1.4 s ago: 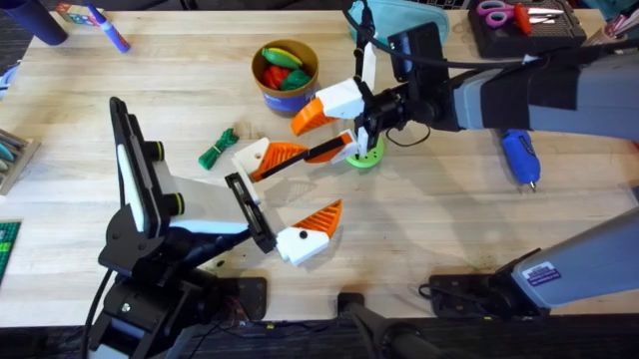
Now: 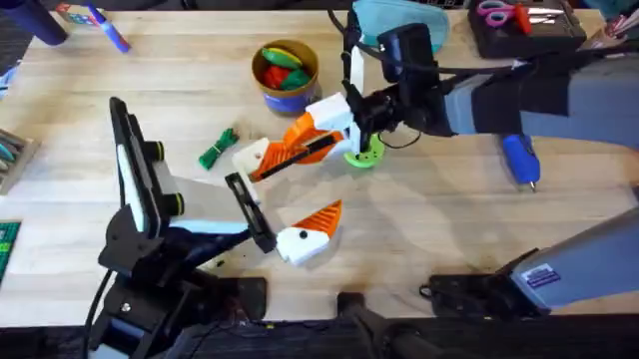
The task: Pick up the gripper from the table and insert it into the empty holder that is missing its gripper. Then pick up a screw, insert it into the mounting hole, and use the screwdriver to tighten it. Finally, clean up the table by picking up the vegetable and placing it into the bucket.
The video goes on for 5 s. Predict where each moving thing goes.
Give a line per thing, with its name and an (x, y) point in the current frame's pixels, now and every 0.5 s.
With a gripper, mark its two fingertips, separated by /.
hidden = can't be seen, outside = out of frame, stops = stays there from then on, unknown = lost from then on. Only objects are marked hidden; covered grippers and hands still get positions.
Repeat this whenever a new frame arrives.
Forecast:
orange gripper finger with black pad: (278, 160) (278, 160) (278, 160) (277, 160) (276, 160) (276, 161) (276, 161) (281, 164) (287, 169) (288, 168) (281, 162)
left gripper: (309, 151)/(341, 199) (309, 151)/(341, 199) (309, 151)/(341, 199) (308, 151)/(340, 199) (306, 151)/(340, 199) (306, 151)/(339, 200) (306, 151)/(339, 200) (312, 156)/(343, 208) (320, 165)/(347, 220) (320, 165)/(347, 220) (312, 156)/(343, 207)
right gripper: (286, 149)/(295, 162) (284, 155)/(291, 164) (283, 157)/(290, 165) (280, 156)/(288, 164) (278, 155)/(285, 163) (276, 155)/(284, 163) (276, 155)/(284, 163) (271, 163)/(279, 172) (268, 166)/(282, 176) (281, 147)/(293, 167) (288, 141)/(297, 162)

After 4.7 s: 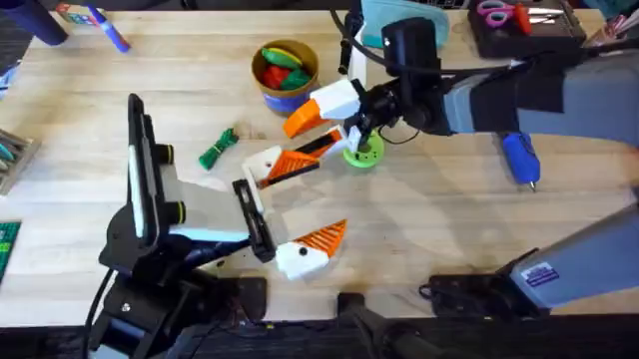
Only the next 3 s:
orange gripper finger with black pad: (288, 168) (277, 159) (276, 158) (276, 158) stops
left gripper: (319, 164)/(346, 219) (308, 151)/(341, 199) (307, 150)/(341, 199) (306, 149)/(341, 198) (305, 148)/(340, 197) (304, 147)/(339, 195) (301, 145)/(337, 191)
right gripper: (288, 138)/(299, 162) (289, 143)/(296, 163) (287, 147)/(293, 163) (285, 150)/(291, 163) (283, 154)/(289, 162) (280, 153)/(286, 161) (277, 152)/(283, 160)

